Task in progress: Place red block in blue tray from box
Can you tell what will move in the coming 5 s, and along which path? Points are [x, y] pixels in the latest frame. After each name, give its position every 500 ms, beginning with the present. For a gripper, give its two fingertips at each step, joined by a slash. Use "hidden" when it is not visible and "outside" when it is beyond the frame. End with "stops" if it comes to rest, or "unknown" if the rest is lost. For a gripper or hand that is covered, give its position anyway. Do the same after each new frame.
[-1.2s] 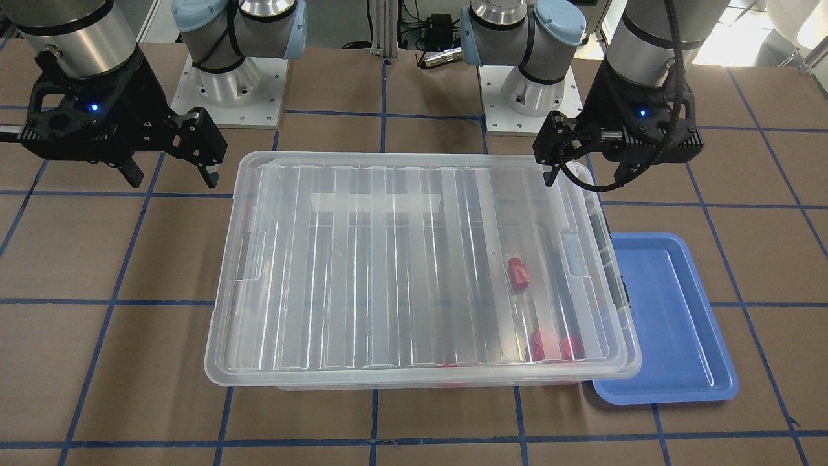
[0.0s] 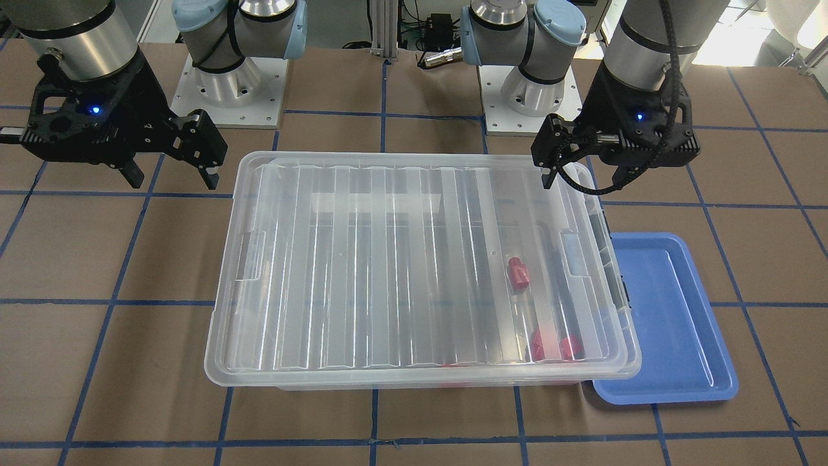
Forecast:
clear plastic box lid: [418, 264] [418, 264] [418, 264] [418, 264] [405, 264] [388, 264] [363, 264] [339, 264] [322, 264] [311, 263] [301, 263]
robot's left gripper: [612, 186]/[549, 185] [611, 186]/[548, 185] [612, 185]/[548, 184] [615, 183]/[551, 181] [618, 181]/[554, 180] [620, 180]/[555, 179] [620, 180]/[555, 178] [616, 178]/[552, 177] [616, 180]/[552, 178] [602, 200]/[543, 199] [582, 235]/[529, 236]
robot's right gripper: [212, 184]/[144, 183] [228, 214]/[166, 213] [245, 244]/[189, 243] [247, 245]/[192, 244] [238, 248]/[181, 248] [217, 251]/[157, 250] [192, 251]/[131, 248] [168, 252]/[106, 247] [138, 250]/[74, 244] [120, 248]/[54, 242] [114, 245]/[48, 238]

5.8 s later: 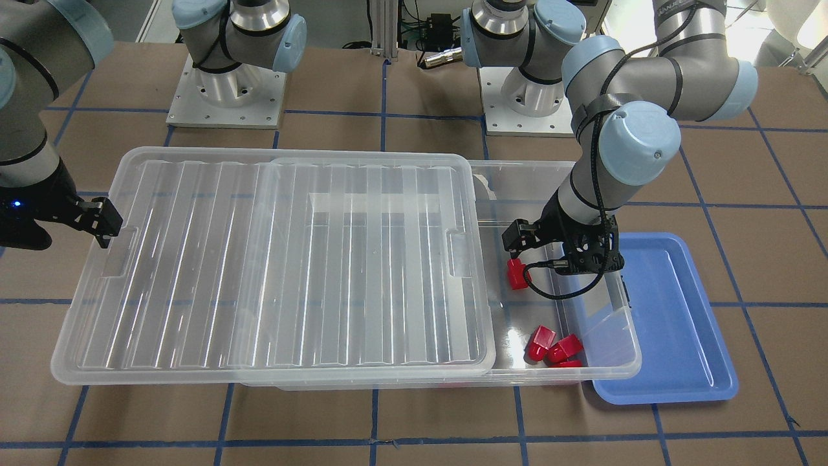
red block: [517, 273] [517, 273] [518, 274] [519, 275] [520, 277] [527, 276] [538, 273] [601, 265] [669, 256] [682, 276] [671, 300]
robot's left gripper: [562, 253]/[514, 256] [550, 254]/[505, 257] [543, 261]/[499, 265] [539, 265]/[496, 268] [532, 277]/[500, 280] [525, 281]/[510, 283] [541, 276]/[524, 279] [582, 256]/[563, 257] [680, 253]/[662, 254] [691, 288]/[675, 288] [672, 304]/[657, 304]
robot's right gripper: [103, 243]/[37, 235] [102, 245]/[34, 239] [150, 205]/[81, 202] [240, 180]/[173, 176] [247, 178]/[181, 174] [248, 178]/[181, 174] [248, 178]/[181, 175] [248, 178]/[182, 175] [236, 182]/[170, 178] [145, 194]/[76, 192] [74, 216]/[5, 220]

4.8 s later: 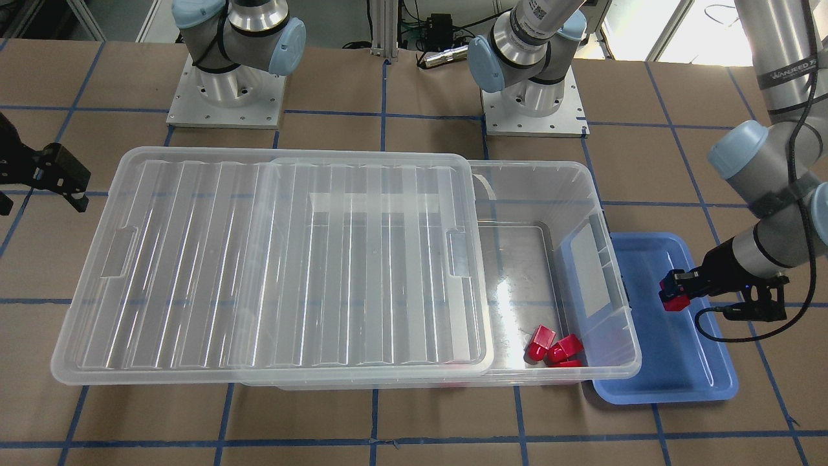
clear plastic box lid: [286, 263] [286, 263] [297, 263] [316, 264] [335, 265] [373, 265] [415, 264] stops
red block: [674, 298] [663, 304] stops
robot's left gripper: [677, 301]/[661, 301] [676, 305]/[651, 305] [720, 273]/[676, 273] [672, 227]/[614, 226] [639, 199]/[575, 197] [628, 177]/[565, 173] [629, 163]/[565, 158] [631, 161]/[567, 156] [629, 168]/[565, 164] [631, 163]/[566, 158] [633, 157]/[568, 153]
robot's right gripper: [82, 207]/[12, 209] [59, 236]/outside [71, 238]/[9, 239] [98, 239]/[41, 241] [142, 245]/[86, 245] [197, 246]/[142, 244] [225, 244]/[169, 242] [225, 225]/[160, 225] [251, 161]/[182, 160] [248, 151]/[178, 149] [250, 151]/[181, 150]

